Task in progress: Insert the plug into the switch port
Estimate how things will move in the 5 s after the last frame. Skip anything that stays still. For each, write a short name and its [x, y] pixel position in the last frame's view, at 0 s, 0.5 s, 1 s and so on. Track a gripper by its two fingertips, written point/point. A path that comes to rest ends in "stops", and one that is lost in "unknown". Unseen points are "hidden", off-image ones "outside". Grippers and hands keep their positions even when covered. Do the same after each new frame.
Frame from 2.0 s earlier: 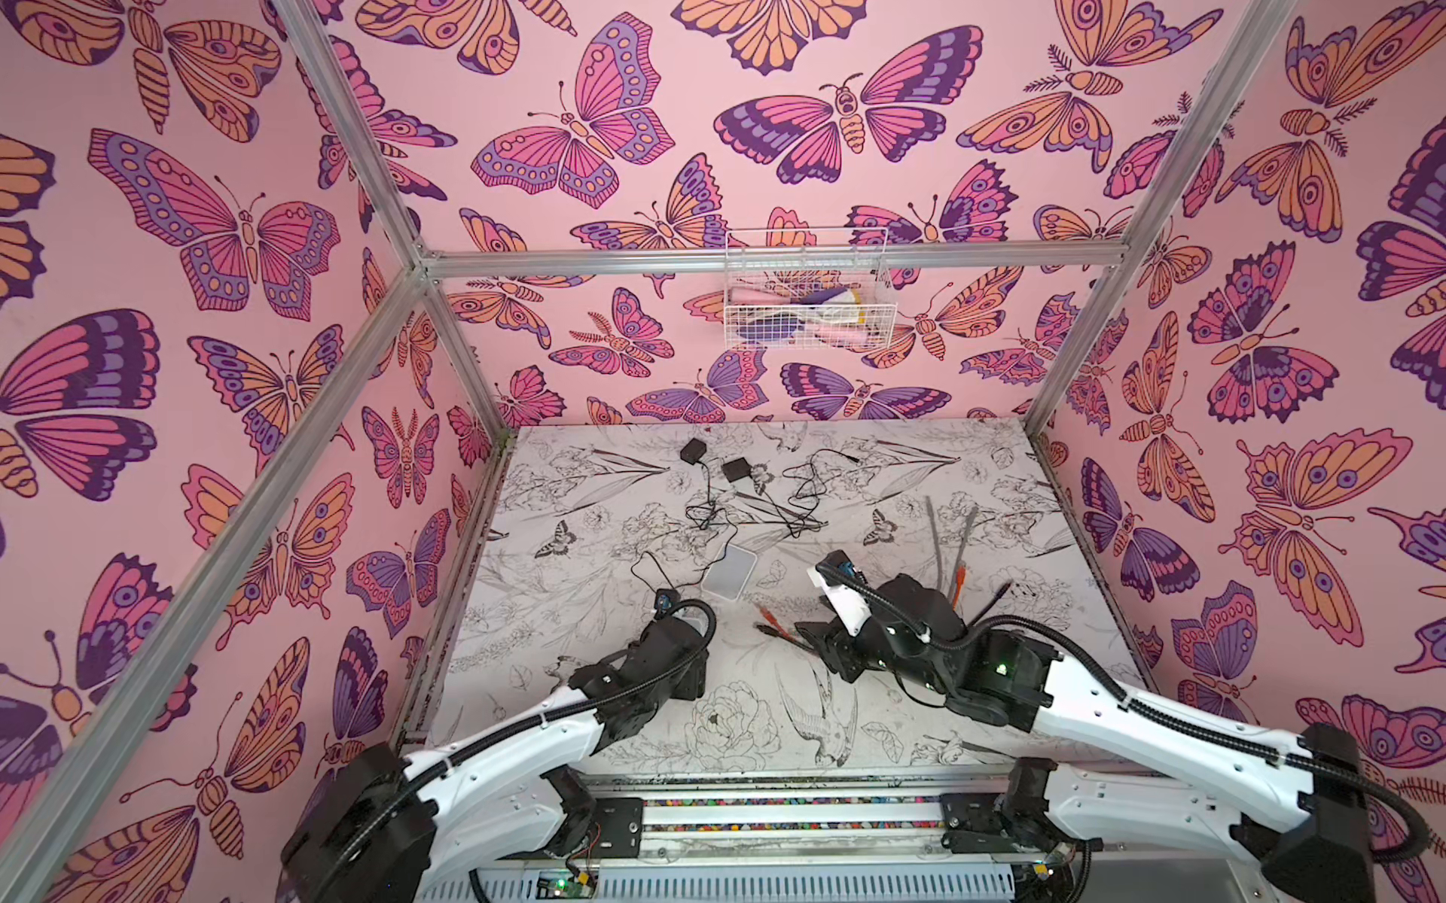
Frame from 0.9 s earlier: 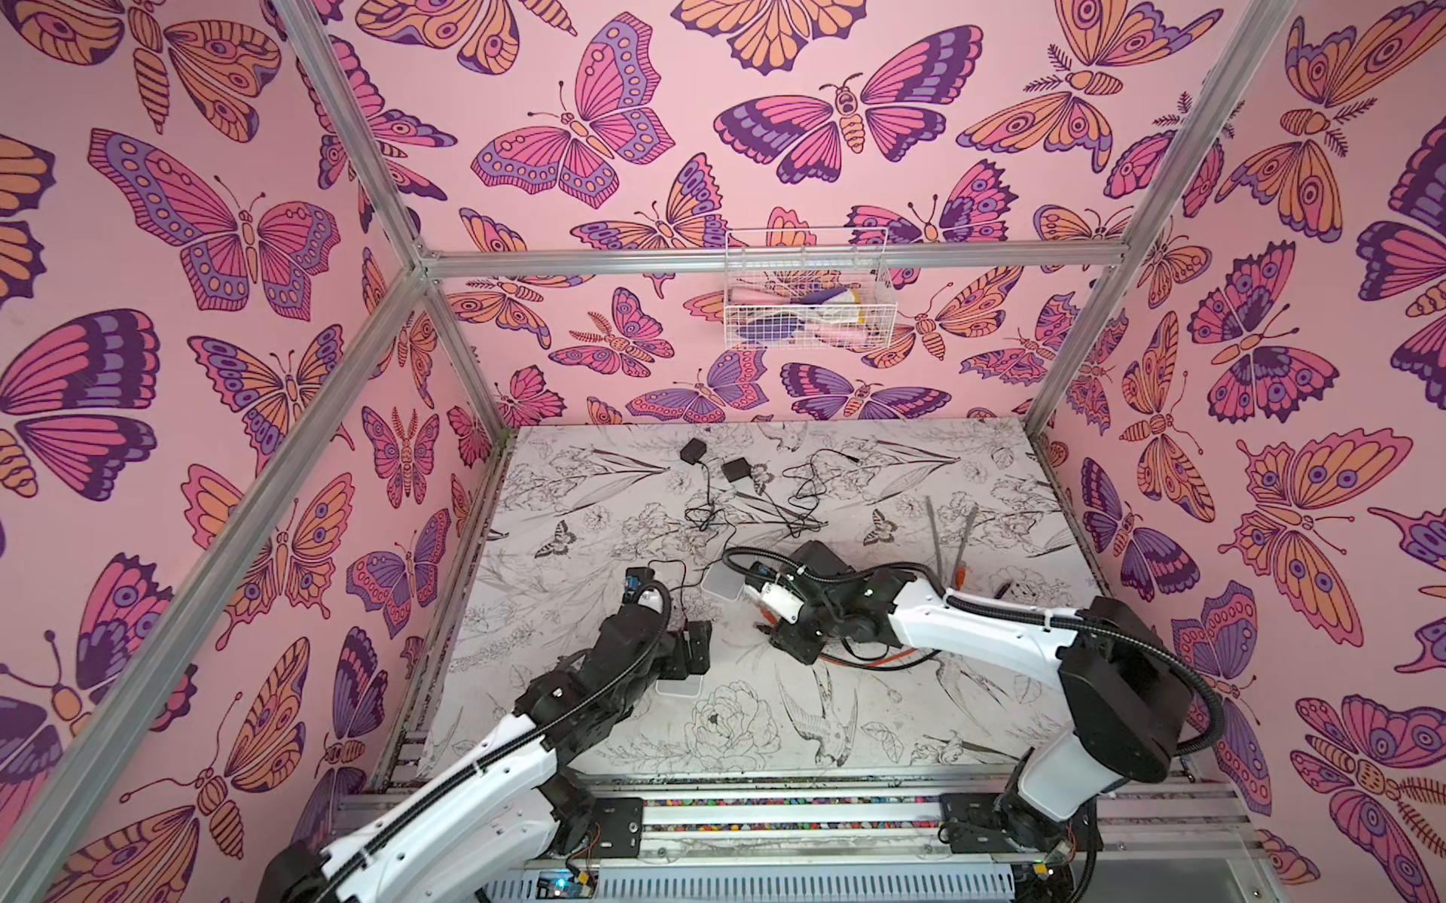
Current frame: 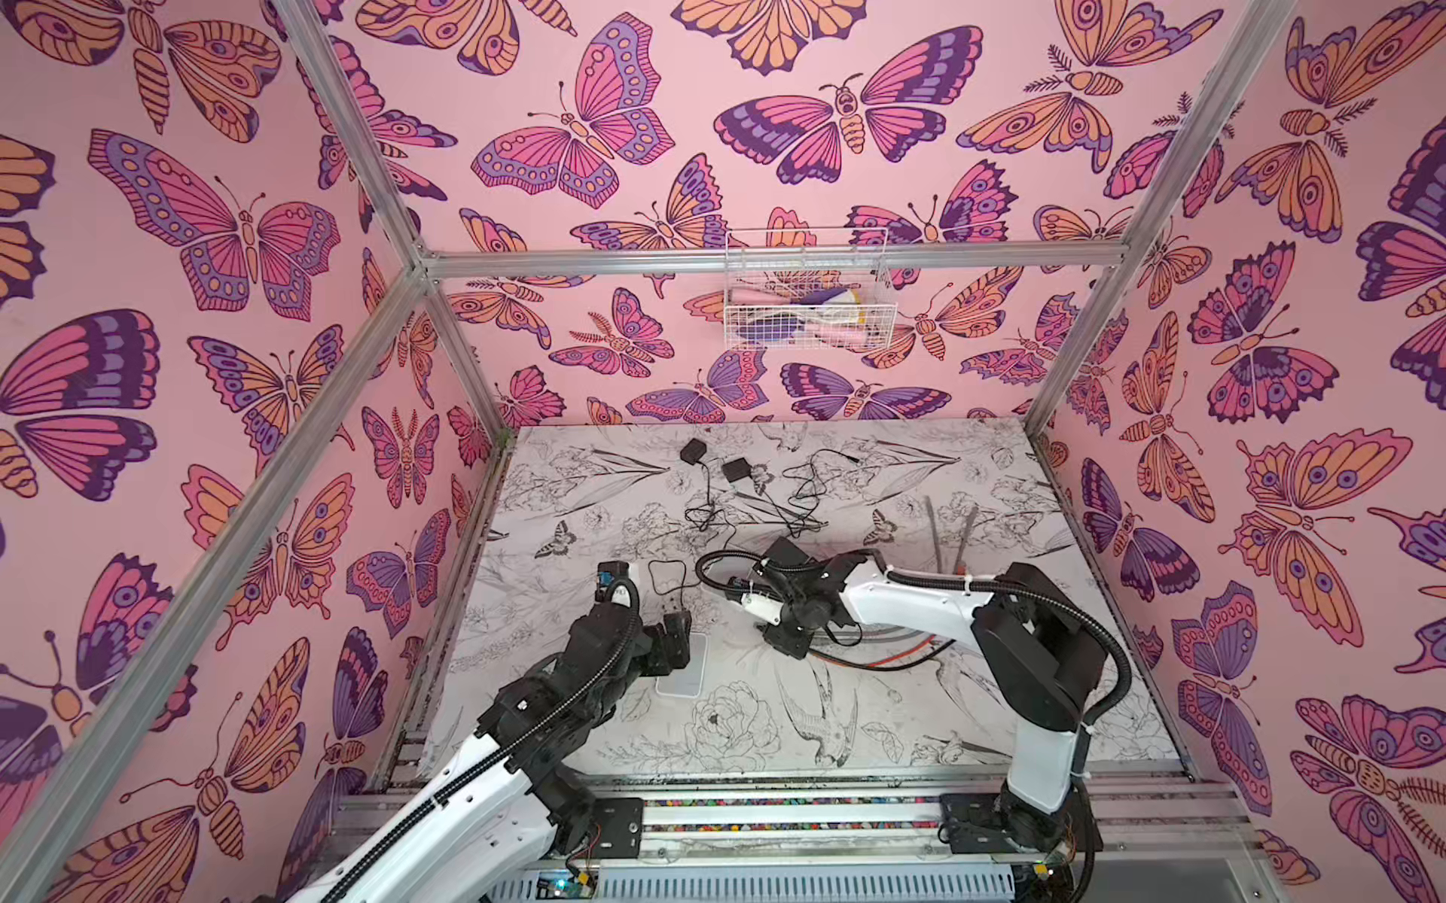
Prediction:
robot's left gripper: [636, 618]/[687, 614] [634, 622]/[684, 618] [633, 621]/[682, 617] [632, 621]/[681, 617] [629, 625]/[677, 621] [650, 622]/[695, 622] [720, 618]/[754, 632] [754, 620]/[779, 638] [763, 622]/[780, 635] [774, 631]/[777, 634] [774, 642]/[777, 647]
robot's right gripper: [773, 644]/[780, 626] [776, 636]/[777, 633] [780, 631]/[783, 625] [778, 640]/[782, 632] [771, 640]/[775, 631] [782, 642]/[784, 639] [792, 633]/[793, 630] [786, 652]/[787, 649] [785, 658]/[786, 654] [785, 659]/[786, 656] [803, 667]/[803, 646]

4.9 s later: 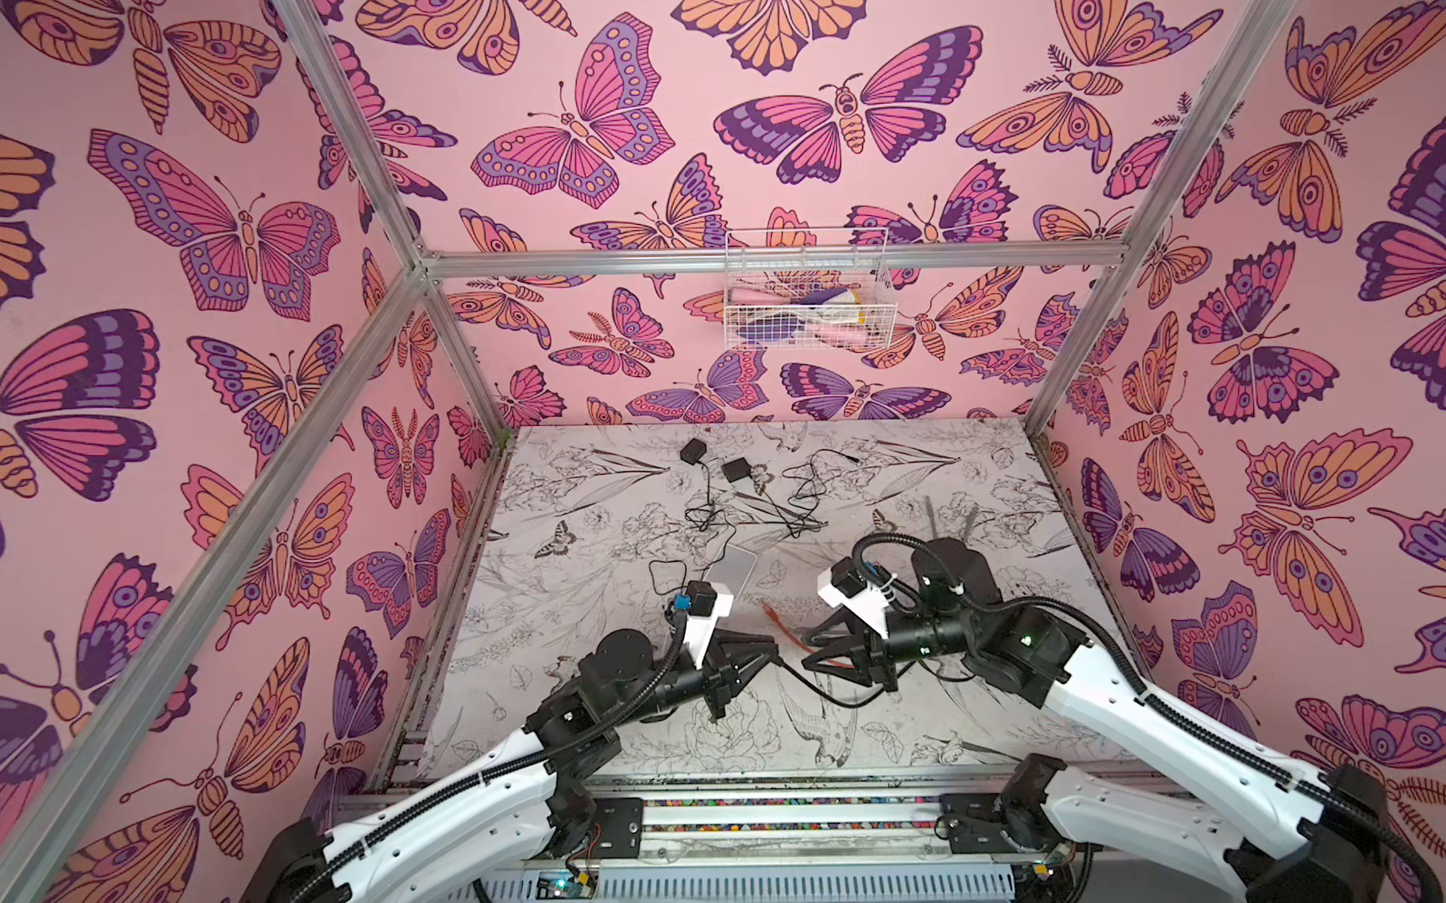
black ethernet cable: [897, 677] [895, 682] [895, 682] [895, 682] [894, 682] [893, 684] [888, 686] [879, 691] [871, 694] stops
robot's left gripper: [772, 641]/[776, 646] [780, 646]/[782, 651] [782, 646]/[785, 652] [783, 645]/[786, 651] [783, 644]/[786, 649] [781, 642]/[784, 647] [713, 606]/[749, 630] [641, 654]/[675, 645] [650, 671]/[678, 661] [664, 673]/[685, 665] [663, 676]/[682, 669]
robot's right gripper: [804, 664]/[804, 643] [803, 681]/[801, 655] [797, 679]/[796, 659] [792, 676]/[792, 668] [791, 675]/[790, 669] [789, 672]/[789, 668] [794, 646]/[795, 643] [773, 672]/[774, 668] [756, 689]/[757, 686] [745, 696]/[745, 693] [741, 696]/[742, 693]

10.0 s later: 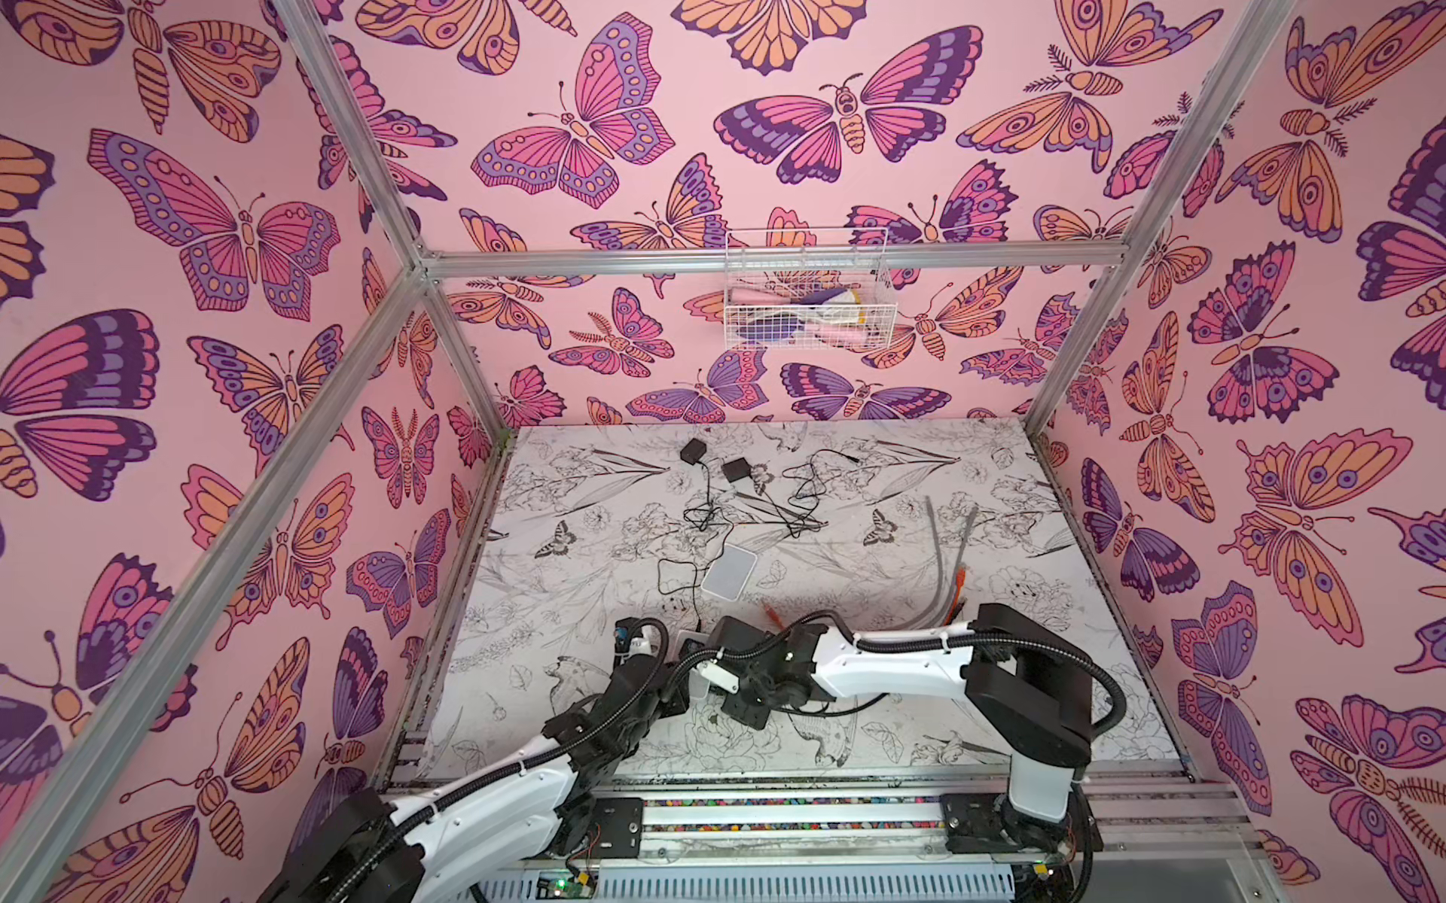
robot's left gripper: [667, 673]/[687, 668] [652, 667]/[680, 658] [662, 642]/[690, 638] [663, 648]/[691, 645] [665, 648]/[694, 646] [699, 631]/[725, 635] [740, 614]/[763, 621] [759, 614]/[780, 620] [758, 611]/[779, 617] [756, 603]/[776, 607] [755, 600]/[775, 604]
robot's right gripper: [730, 697]/[732, 692] [737, 656]/[746, 642] [765, 607]/[777, 596] [767, 617]/[780, 607] [765, 617]/[768, 614] [779, 587]/[783, 584] [780, 614]/[783, 610] [777, 619]/[780, 615] [777, 620]/[780, 616] [768, 630]/[771, 626] [767, 631]/[769, 626]

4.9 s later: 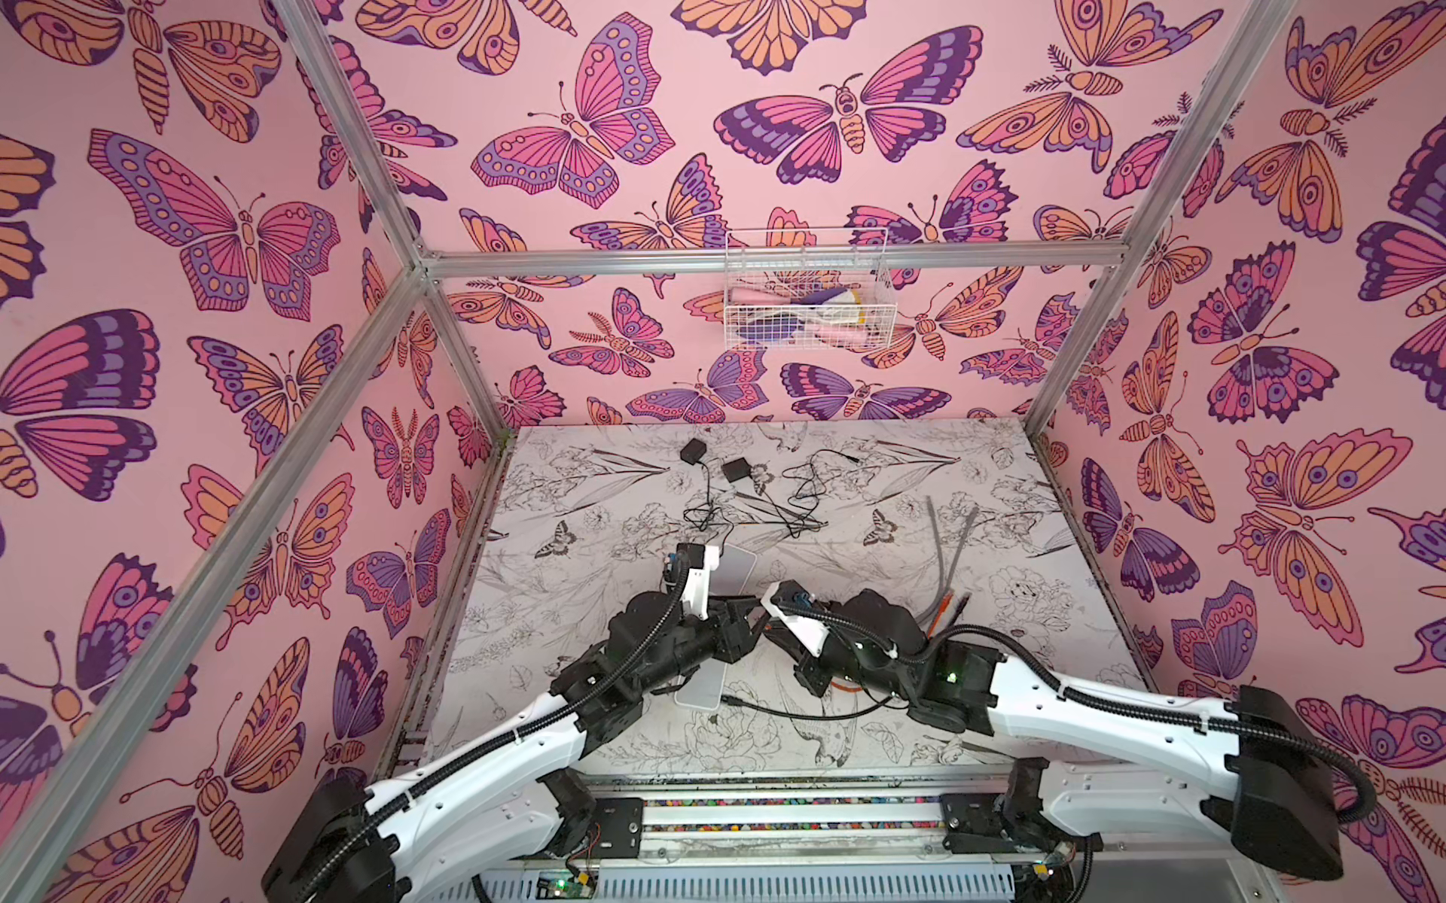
robot's left gripper: [754, 599]/[774, 602] [764, 606]/[774, 607] [761, 612]/[765, 613] [769, 605]/[771, 608] [776, 617]/[778, 621] [777, 619]/[779, 622] [772, 613]/[780, 628] [680, 595]/[703, 592] [668, 652]/[690, 645] [675, 654]/[697, 646] [682, 650]/[702, 643]
robot's right gripper: [766, 632]/[769, 627] [769, 627]/[771, 622] [776, 636]/[789, 613] [795, 657]/[799, 635] [789, 664]/[790, 648] [787, 656]/[787, 651] [785, 649]/[785, 647] [789, 632]/[790, 630] [777, 665]/[778, 663] [762, 672]/[762, 670] [760, 675]/[761, 673]

